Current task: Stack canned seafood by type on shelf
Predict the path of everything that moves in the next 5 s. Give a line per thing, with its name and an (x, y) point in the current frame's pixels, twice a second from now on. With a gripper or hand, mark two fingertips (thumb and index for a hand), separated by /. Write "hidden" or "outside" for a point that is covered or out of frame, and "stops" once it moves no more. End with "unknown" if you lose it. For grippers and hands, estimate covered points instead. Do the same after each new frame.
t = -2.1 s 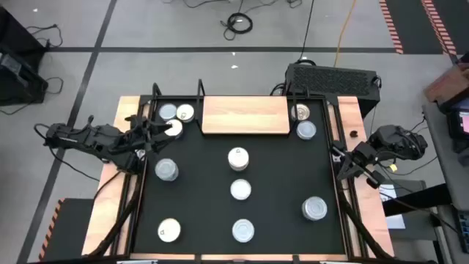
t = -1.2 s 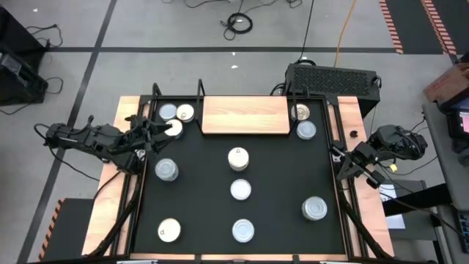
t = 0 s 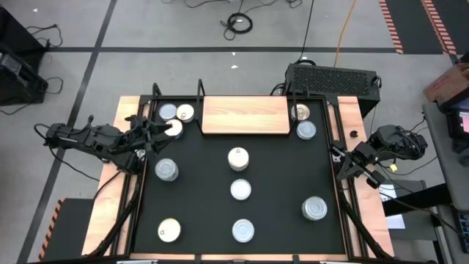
left gripper: (173, 125)/(175, 138) (173, 125)/(175, 138) (173, 125)/(175, 138) (171, 121)/(177, 133) (201, 134)/(204, 151) (223, 137)/(223, 154) (213, 147)/(218, 161) (198, 153)/(200, 163) (183, 159)/(182, 165) (172, 164)/(170, 167) (167, 167)/(166, 169)
right gripper: (330, 149)/(332, 164) (330, 149)/(332, 164) (330, 148)/(332, 165) (325, 151)/(326, 168) (301, 144)/(300, 148) (285, 143)/(284, 148) (262, 153)/(265, 161) (259, 156)/(261, 164) (257, 158)/(257, 167) stops

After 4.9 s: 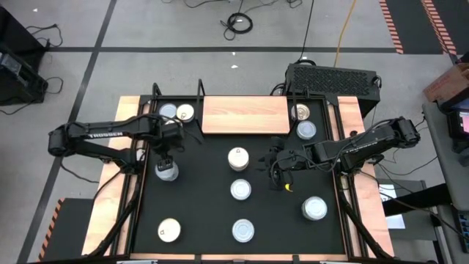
silver can with plain lid: (166, 169) (166, 169) (166, 170) (167, 171) (170, 173) (177, 174) (180, 173) stops
gold pull-tab can: (169, 172) (169, 172) (169, 172) (169, 172) (172, 173) (179, 174) (182, 175) stops
left gripper: (167, 166)/(166, 169) (166, 167)/(166, 169) (167, 168)/(166, 170) (167, 168)/(166, 170) (168, 168)/(167, 170) (172, 167)/(171, 169) (177, 166)/(175, 168) (179, 166)/(176, 168) (181, 162)/(179, 164) (180, 165)/(178, 168) (180, 170)/(178, 172)

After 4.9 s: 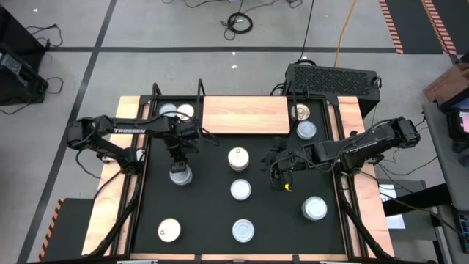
silver can with plain lid: (180, 175) (182, 180) (188, 180) (199, 177) (216, 164) (237, 139) (239, 119) (230, 109) (208, 99) (185, 93) (182, 98)
gold pull-tab can: (182, 176) (184, 180) (189, 180) stops
left gripper: (180, 169)/(178, 172) (180, 171)/(178, 173) (185, 169)/(183, 171) (195, 167)/(193, 168) (210, 156)/(208, 157) (227, 133)/(226, 134) (230, 114)/(229, 116) (221, 104)/(221, 106) (199, 94)/(198, 96) (175, 88)/(175, 91) (174, 93)/(173, 96)
right gripper: (259, 160)/(259, 169) (260, 160)/(260, 169) (260, 160)/(260, 169) (260, 160)/(260, 169) (260, 160)/(260, 169) (260, 160)/(260, 169) (261, 160)/(260, 169) (261, 160)/(261, 170) (263, 165)/(263, 175) (265, 171)/(266, 180) (265, 172)/(266, 182)

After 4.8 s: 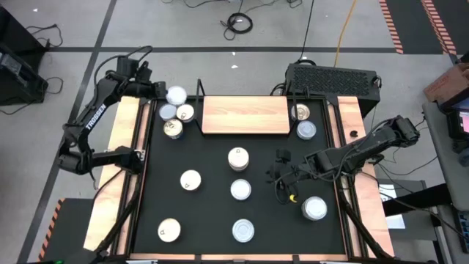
silver can with plain lid: (177, 96) (191, 101) (205, 106) (214, 108) (217, 108) stops
left gripper: (168, 91)/(167, 94) (183, 95)/(182, 98) (198, 99)/(197, 103) (206, 100)/(204, 104) (206, 99)/(205, 104) (195, 102)/(193, 108) (185, 115)/(180, 125) (185, 123)/(180, 135) (188, 124)/(183, 136) stops
right gripper: (265, 172)/(266, 182) (265, 172)/(266, 182) (264, 172)/(265, 183) (264, 172)/(265, 183) (264, 172)/(265, 183) (264, 172)/(265, 183) (260, 172)/(261, 183) (249, 155)/(249, 166) (234, 126)/(233, 137) (221, 103)/(220, 115) (221, 102)/(219, 115)

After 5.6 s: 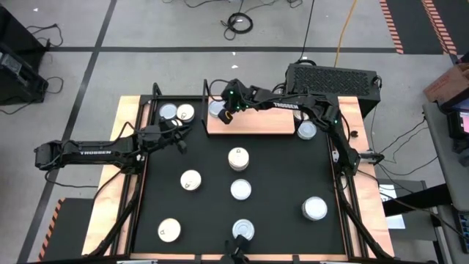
left gripper: (191, 126)/(187, 137) (192, 126)/(187, 137) (192, 127)/(188, 137) (196, 133)/(193, 140) (202, 144)/(201, 148) (217, 157)/(213, 164) (232, 167)/(226, 179) (236, 162)/(230, 174) (237, 157)/(232, 169) (235, 154)/(233, 165) (235, 147)/(233, 159)
right gripper: (221, 101)/(218, 116) (223, 102)/(221, 116) (225, 102)/(223, 115) (232, 133)/(232, 145) (244, 158)/(246, 168) (255, 159)/(256, 167) (260, 157)/(262, 162) stops

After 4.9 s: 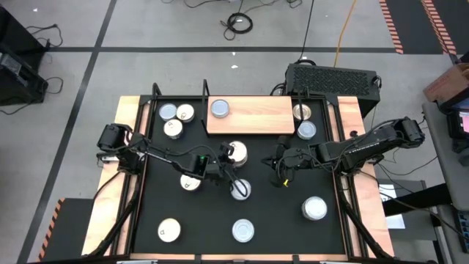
pale pull-tab can: (237, 152) (241, 139) (246, 118) (248, 107) stops
left gripper: (234, 150)/(232, 162) (238, 135)/(237, 149) (242, 112)/(242, 127) (245, 101)/(245, 115) (243, 98)/(243, 113) (243, 99)/(243, 114) (244, 99)/(244, 115) (239, 98)/(240, 114) (234, 99)/(237, 113) stops
human hand: outside outside outside outside (224, 262)/(215, 260) (224, 262)/(215, 260) outside outside outside (199, 255)/(189, 257) (200, 257)/(191, 258)

